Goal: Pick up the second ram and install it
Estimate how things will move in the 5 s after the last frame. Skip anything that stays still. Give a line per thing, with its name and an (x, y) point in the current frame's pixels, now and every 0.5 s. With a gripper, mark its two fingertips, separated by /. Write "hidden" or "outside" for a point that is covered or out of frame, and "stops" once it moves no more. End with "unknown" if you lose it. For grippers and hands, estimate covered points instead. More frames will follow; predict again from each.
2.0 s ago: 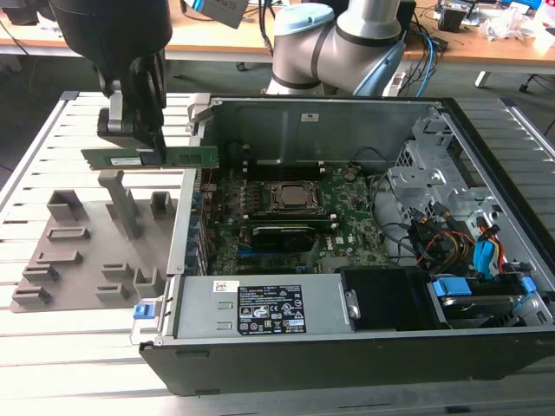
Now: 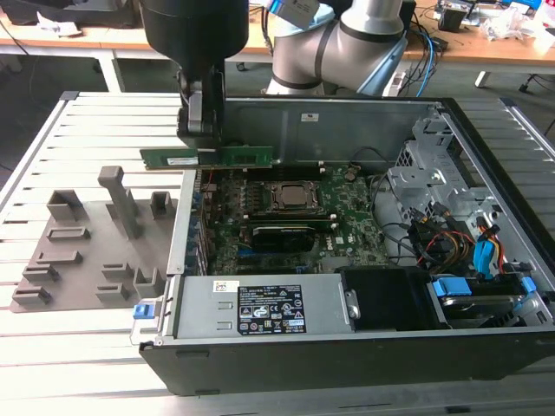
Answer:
green RAM stick: (206, 158) (219, 158) (229, 158) (248, 158) (264, 158) (280, 158) (296, 158) (312, 158) (329, 158) (335, 158) (338, 155)
gripper: (210, 174)/(210, 177) (220, 174)/(220, 177) (235, 174)/(235, 177) (253, 173)/(253, 176) (265, 173)/(265, 176) (281, 173)/(281, 176) (292, 172)/(293, 175) (308, 172)/(309, 175) (325, 171)/(325, 174) (334, 171)/(335, 174) (334, 170)/(335, 173)

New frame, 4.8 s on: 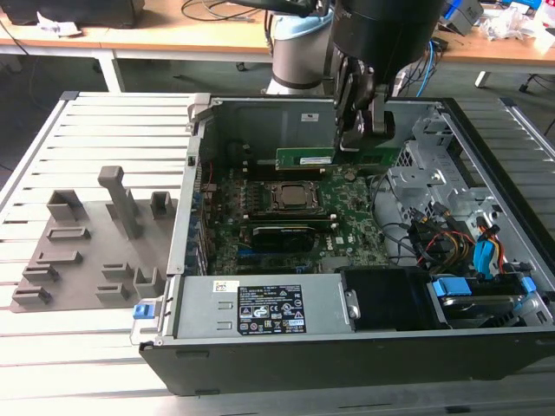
green RAM stick: (338, 158) (337, 152) (336, 154) (335, 159) (331, 151) (328, 148) (325, 148) (324, 155) (323, 158) (322, 161) (321, 164)
gripper: (334, 171)/(335, 174) (333, 165)/(333, 167) (333, 167)/(333, 170) (332, 171)/(332, 173) (328, 162)/(328, 165) (325, 154)/(325, 157) (323, 158)/(323, 161) (322, 164)/(322, 167) (320, 173)/(320, 176) stops

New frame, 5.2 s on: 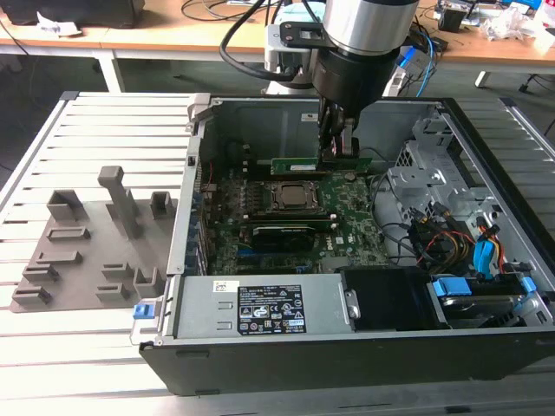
green RAM stick: (321, 166) (321, 168) (320, 171) (319, 175) (318, 179) (318, 182) (317, 184) (317, 187) (316, 190) stops
gripper: (320, 174)/(320, 177) (319, 176)/(320, 179) (319, 179)/(319, 181) (318, 183)/(318, 186) (317, 187)/(318, 189) (317, 190)/(317, 192) (316, 192)/(317, 194) (316, 195)/(316, 197) (316, 197)/(316, 199) (315, 199)/(315, 202) (315, 202)/(315, 205)

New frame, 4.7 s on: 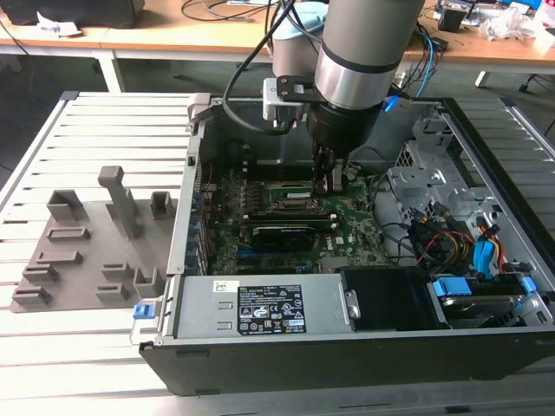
green RAM stick: (316, 193) (314, 192) (313, 190) (311, 189) (309, 189) (309, 191) (308, 194) (304, 199) (297, 206) (296, 208) (294, 210)
gripper: (315, 200)/(315, 203) (315, 203)/(315, 205) (314, 203)/(314, 205) (311, 197)/(311, 200) (308, 195)/(309, 197) (308, 198)/(308, 200) (307, 201)/(307, 203) (305, 205)/(306, 207) (298, 212)/(298, 214) (295, 214)/(295, 217) (293, 216)/(293, 218)

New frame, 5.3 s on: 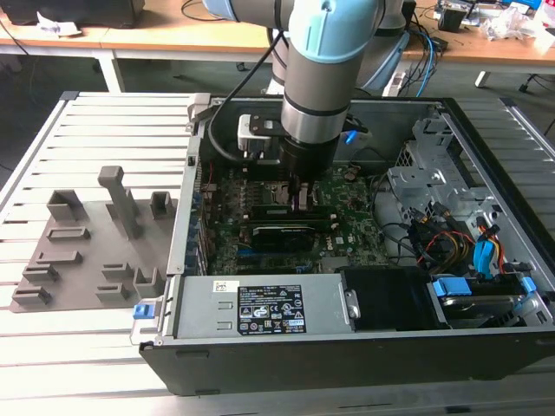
gripper: (292, 216)/(292, 218) (292, 217)/(292, 219) (291, 218)/(291, 220) (291, 219)/(291, 221) (292, 220)/(292, 222) (292, 220)/(292, 222) (293, 205)/(293, 206) (295, 196)/(295, 196) (295, 196)/(295, 196) (319, 199)/(319, 199) (324, 204)/(324, 204)

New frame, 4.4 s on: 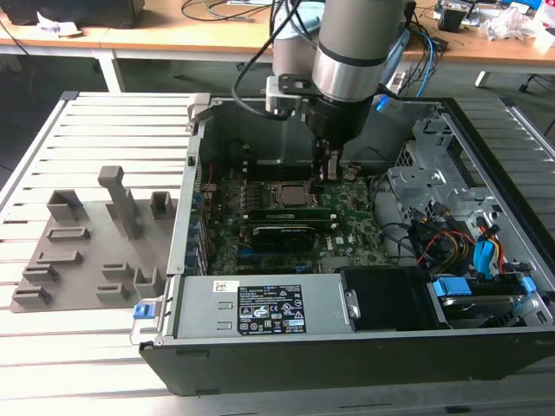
gripper: (316, 198)/(316, 198) (323, 203)/(323, 203) (324, 211)/(324, 211) (323, 216)/(323, 216) (324, 213)/(324, 213) (306, 212)/(306, 212) (276, 212)/(276, 213) (257, 215)/(257, 215) (257, 216)/(257, 216) (264, 212)/(264, 213) (285, 212)/(285, 212)

